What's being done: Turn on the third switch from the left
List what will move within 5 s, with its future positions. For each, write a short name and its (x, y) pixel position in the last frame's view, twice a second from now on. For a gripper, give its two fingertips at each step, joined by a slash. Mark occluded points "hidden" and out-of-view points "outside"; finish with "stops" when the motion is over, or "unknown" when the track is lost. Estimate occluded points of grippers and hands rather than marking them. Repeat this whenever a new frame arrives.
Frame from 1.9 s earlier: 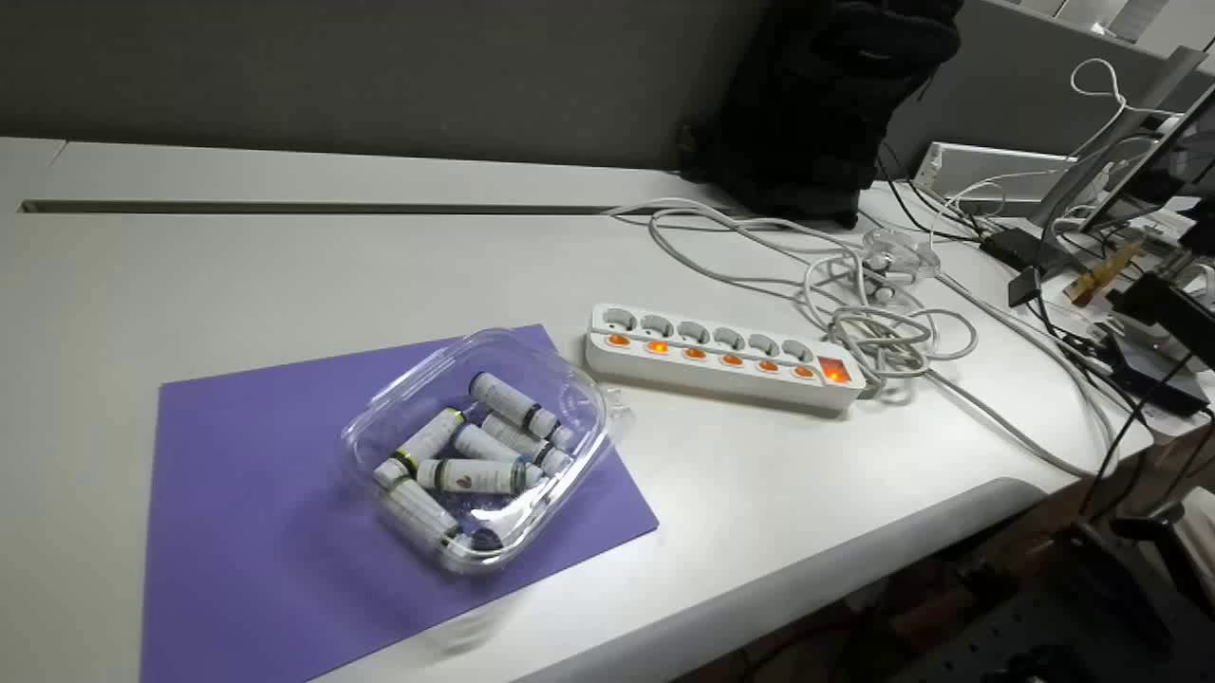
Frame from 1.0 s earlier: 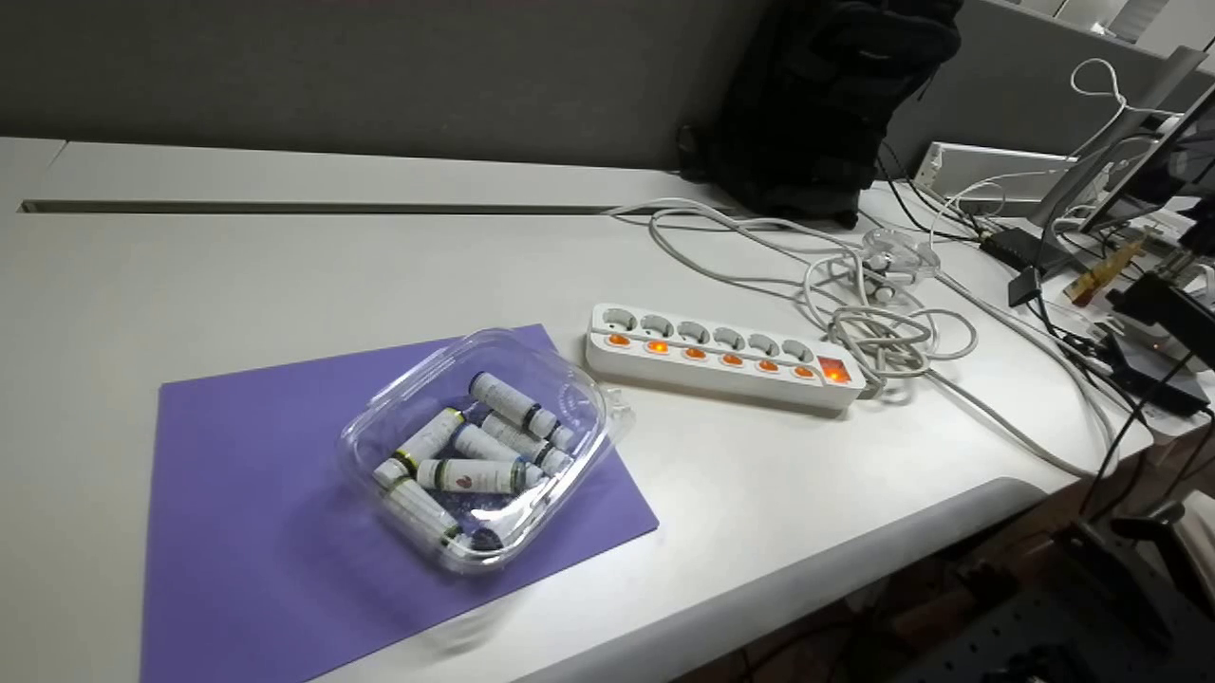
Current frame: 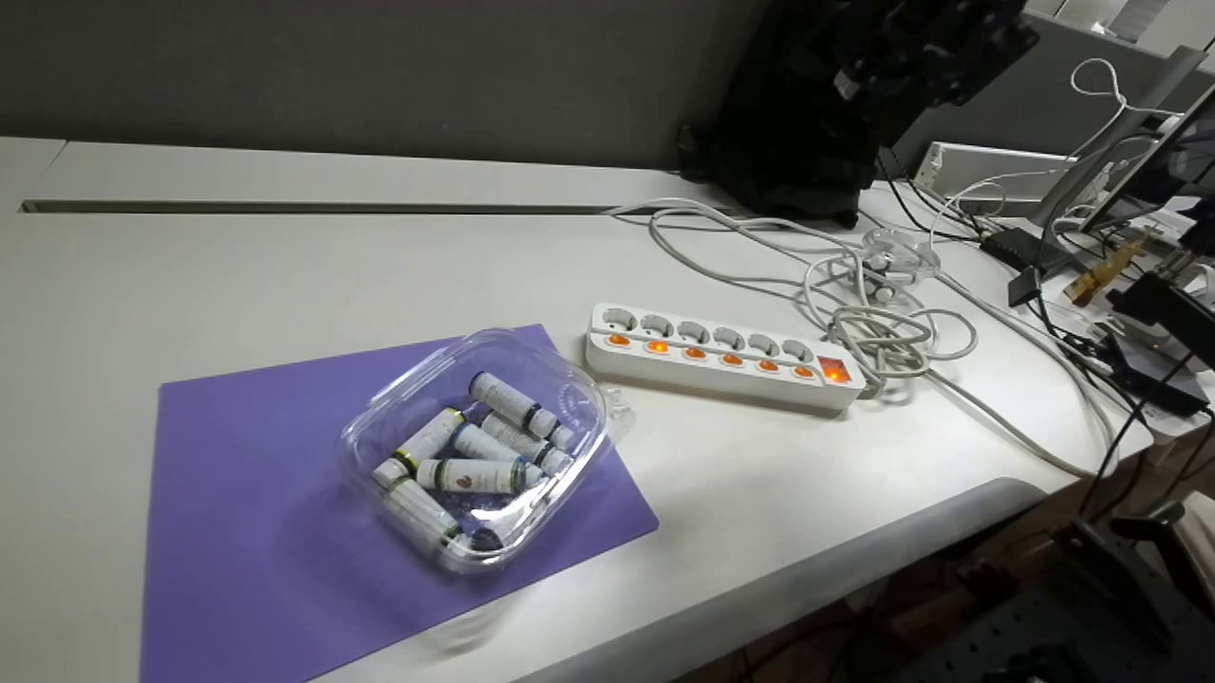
black robot gripper: (841, 120)/(888, 139) (797, 236)/(816, 244) (774, 286)/(783, 290) (760, 303)/(769, 307) (736, 322)/(745, 325) (712, 342)/(721, 344) (692, 359)/(701, 361) (697, 360)/(707, 362) (703, 358)/(712, 360) (692, 356)/(702, 358) (679, 354)/(689, 356)

